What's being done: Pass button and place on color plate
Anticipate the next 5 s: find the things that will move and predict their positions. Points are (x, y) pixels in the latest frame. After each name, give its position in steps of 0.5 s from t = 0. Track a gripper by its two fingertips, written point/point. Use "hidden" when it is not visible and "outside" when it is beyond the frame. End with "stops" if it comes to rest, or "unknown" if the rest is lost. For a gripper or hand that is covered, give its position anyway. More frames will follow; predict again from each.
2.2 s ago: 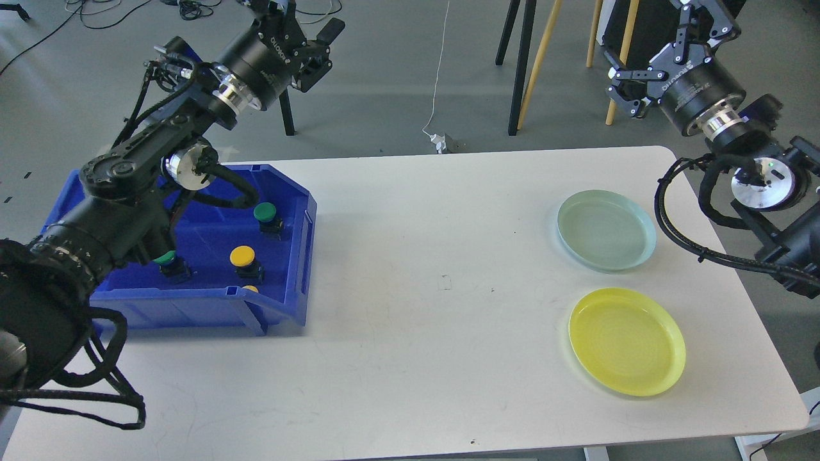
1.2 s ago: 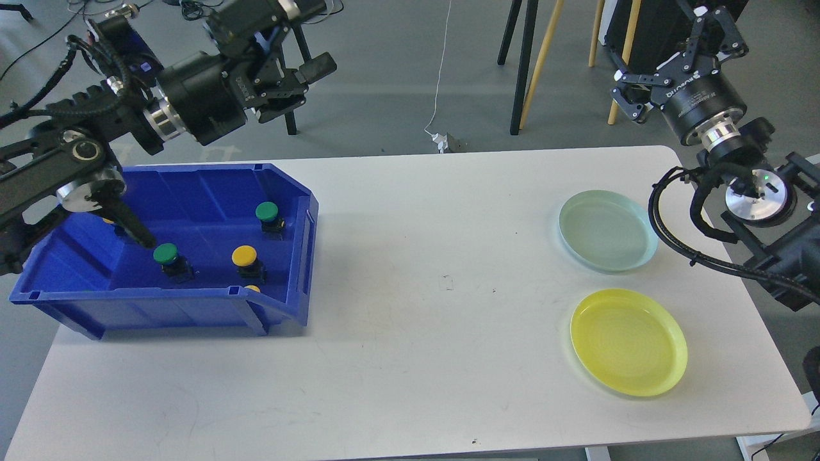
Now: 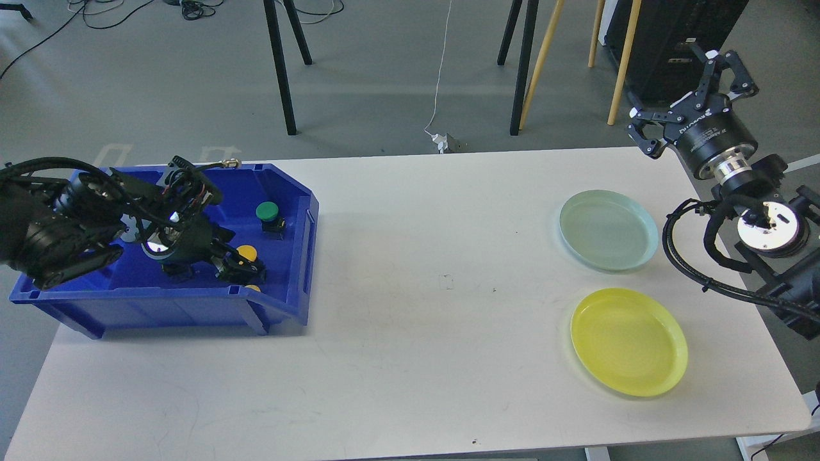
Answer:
yellow push button: (250, 262) (250, 228) (250, 180) (349, 120) (424, 125) (499, 130) (522, 131) (537, 131) (586, 205) (627, 287) (647, 320)
robot's left gripper: (251, 266)/(226, 239) (254, 263)/(240, 248) (230, 206)/(228, 204) (445, 84)/(443, 85) (495, 125)/(493, 127) (495, 125)/(493, 126) (496, 124)/(494, 126) (504, 95)/(479, 123) (464, 72)/(448, 107) (302, 159)/(264, 150) (166, 225)/(121, 200)
robot's right gripper: (692, 44)/(633, 89) (693, 52)/(635, 96) (699, 58)/(641, 101) (712, 59)/(666, 118) (579, 101)/(549, 159) (540, 94)/(515, 149) (515, 117)/(514, 122) (537, 122)/(537, 122) (657, 303)/(655, 305) (677, 320)/(627, 351) (705, 140)/(642, 178)

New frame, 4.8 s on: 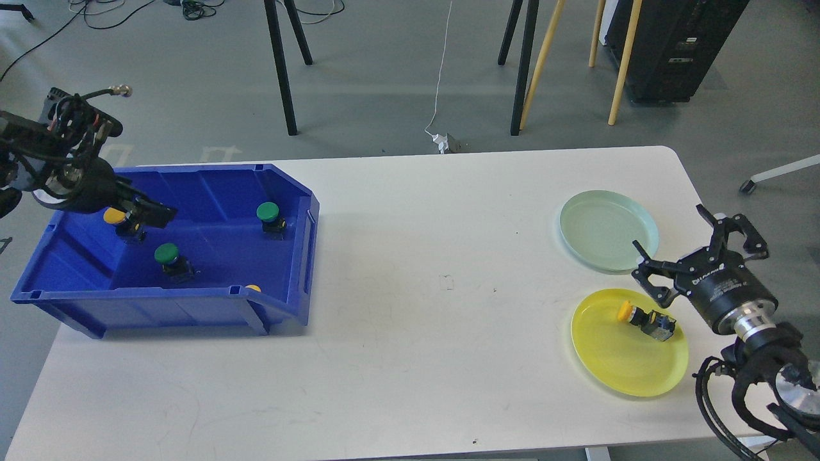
green push button: (172, 262) (172, 262) (172, 262) (172, 262) (180, 246) (287, 158) (429, 100) (466, 91) (485, 88) (478, 86) (473, 84)
robot's left gripper: (167, 212)/(122, 186) (181, 246)/(140, 222) (188, 260)/(147, 238) (181, 260)/(154, 246) (165, 262)/(160, 259) (252, 149)/(247, 147) (440, 117)/(436, 119) (449, 99)/(446, 103) (477, 96)/(474, 101) (469, 94)/(466, 99) (463, 94)/(460, 100)
robot's right gripper: (696, 209)/(638, 242) (711, 79)/(649, 128) (709, 90)/(648, 137) (709, 95)/(649, 141) (709, 99)/(649, 145) (705, 99)/(657, 155) (608, 95)/(585, 154) (557, 76)/(561, 108) (506, 76)/(513, 107) (483, 71)/(487, 89) (489, 71)/(493, 88)

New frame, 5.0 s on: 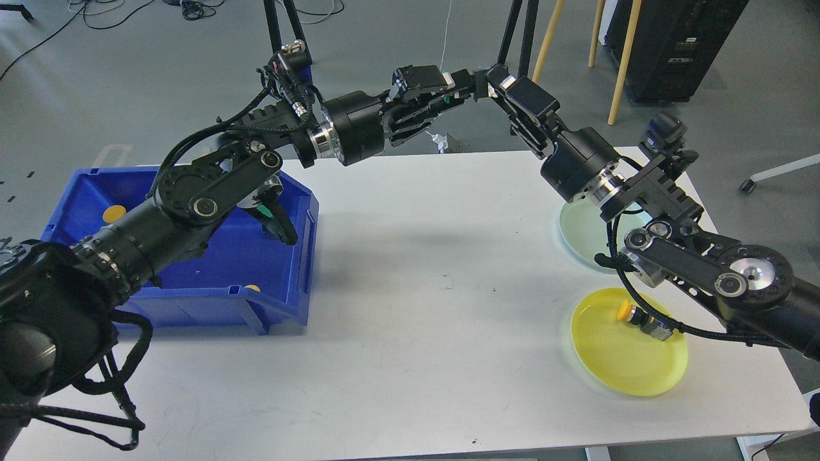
green push button: (473, 85) (469, 67) (469, 69) (478, 76) (475, 76) (474, 77) (471, 80) (510, 72) (669, 129) (635, 185) (603, 236)
robot's left gripper: (463, 93)/(461, 99) (458, 77)/(456, 83) (456, 80)/(454, 87) (467, 85)/(465, 92) (466, 84)/(464, 92) (466, 76)/(460, 97) (456, 65)/(448, 106) (444, 70)/(438, 112) (359, 54)/(360, 99) (350, 75)/(352, 118) (348, 75)/(350, 118)
robot's right gripper: (489, 72)/(493, 88) (486, 67)/(490, 84) (493, 55)/(499, 84) (493, 40)/(499, 68) (490, 47)/(494, 64) (489, 53)/(490, 55) (484, 58)/(484, 58) (521, 35)/(521, 36) (703, 137)/(703, 137) (643, 181)/(654, 192) (631, 185)/(659, 213)

